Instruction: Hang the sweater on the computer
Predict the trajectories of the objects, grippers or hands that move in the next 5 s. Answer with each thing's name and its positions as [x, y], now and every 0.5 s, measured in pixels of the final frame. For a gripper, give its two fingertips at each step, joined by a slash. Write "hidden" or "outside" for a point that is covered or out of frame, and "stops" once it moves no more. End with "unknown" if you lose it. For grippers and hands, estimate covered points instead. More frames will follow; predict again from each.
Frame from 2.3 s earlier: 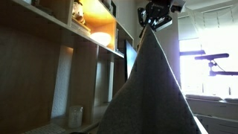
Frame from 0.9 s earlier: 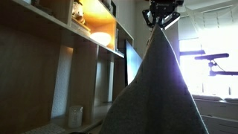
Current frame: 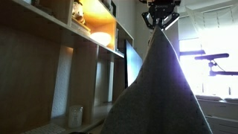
grey sweater: [157, 96] [155, 96] [153, 96] [153, 96] [149, 95] [139, 93] [133, 92] [132, 91] [131, 91] [131, 92] [129, 91]
gripper: [152, 40]/[153, 40] [145, 36]/[146, 36] [143, 36]/[144, 36] [143, 37]/[144, 37] [139, 36]/[140, 36] [132, 32]/[133, 32] [130, 30]/[131, 31] [130, 32]/[130, 32] [129, 32]/[130, 32] [128, 36]/[129, 36] [120, 31]/[120, 31]

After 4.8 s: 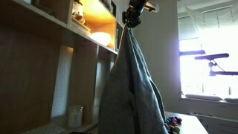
grey sweater: [130, 92] [127, 89] [127, 88] [127, 86] [128, 83] [130, 80] [129, 78] [129, 78] [132, 78] [135, 79] [136, 81]
gripper: [123, 33]/[124, 33] [118, 31]/[119, 31] [121, 33]/[122, 33] [126, 32]/[126, 32] [132, 30]/[132, 30] [142, 30]/[142, 30] [144, 33]/[144, 33] [146, 33]/[146, 33] [149, 32]/[149, 33] stops

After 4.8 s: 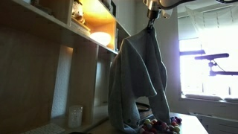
grey sweater: [136, 81] [136, 82] [134, 83] [133, 83] [132, 84] [132, 85] [132, 85] [132, 86] [131, 87] [130, 89] [131, 89]
gripper: [148, 33]/[148, 33] [148, 33]/[148, 33] [148, 33]/[148, 33] [143, 32]/[143, 33] [140, 34]/[140, 34] [141, 36]/[141, 36] [141, 36]/[141, 37] [140, 37]/[140, 37] [141, 37]/[140, 40] [143, 36]/[140, 42] [146, 40]/[143, 44]

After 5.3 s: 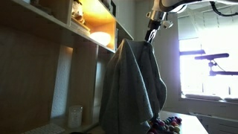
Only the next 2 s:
grey sweater: [132, 89] [132, 93] [132, 95] stops
gripper: [149, 43]/[145, 46] [152, 48]/[149, 49] [153, 44]/[150, 46] [152, 34]/[147, 38] [152, 34]/[148, 39]

